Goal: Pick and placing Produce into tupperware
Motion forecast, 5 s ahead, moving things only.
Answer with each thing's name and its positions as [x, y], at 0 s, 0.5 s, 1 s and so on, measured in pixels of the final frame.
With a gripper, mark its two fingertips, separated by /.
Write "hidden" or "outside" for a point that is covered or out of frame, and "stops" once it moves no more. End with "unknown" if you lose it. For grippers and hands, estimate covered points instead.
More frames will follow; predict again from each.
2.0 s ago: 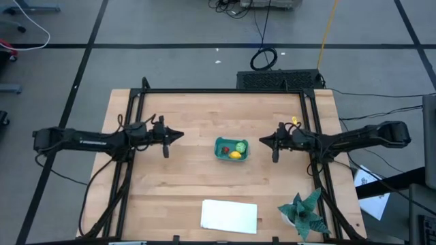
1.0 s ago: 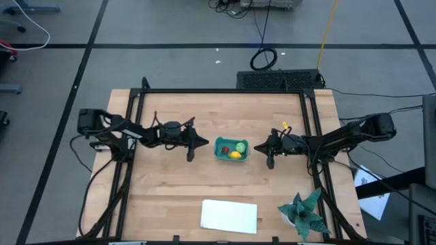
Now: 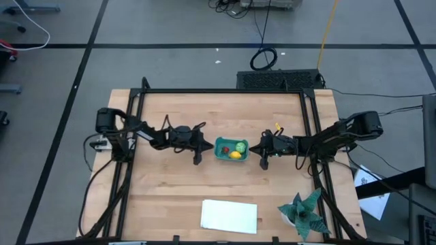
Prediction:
robot's left gripper: [214, 146]/[214, 147] [217, 150]/[217, 150] [217, 151]/[217, 152] [217, 152]/[217, 153] [217, 151]/[217, 152] [217, 152]/[217, 153] [217, 152]/[217, 153] [216, 151]/[216, 152] [207, 147]/[207, 148] [196, 141]/[196, 142] [186, 137]/[186, 139]
robot's right gripper: [248, 149]/[248, 149] [248, 149]/[248, 149] [248, 149]/[248, 149] [248, 149]/[248, 149] [248, 150]/[248, 150] [248, 150]/[248, 150] [248, 150]/[248, 150] [249, 151]/[249, 150] [254, 147]/[254, 147] [258, 144]/[258, 143] [262, 143]/[262, 143]

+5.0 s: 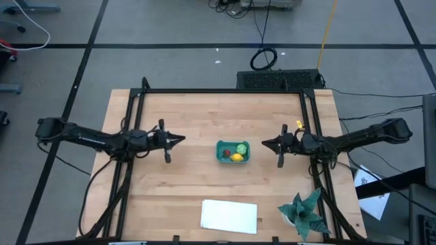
robot's left gripper: [186, 137]/[186, 139] [181, 137]/[181, 138] [178, 138]/[179, 139] [174, 138]/[175, 139] [171, 138]/[171, 139] stops
robot's right gripper: [262, 143]/[262, 143] [265, 141]/[265, 141] [268, 140]/[268, 140] [272, 138]/[272, 138] stops

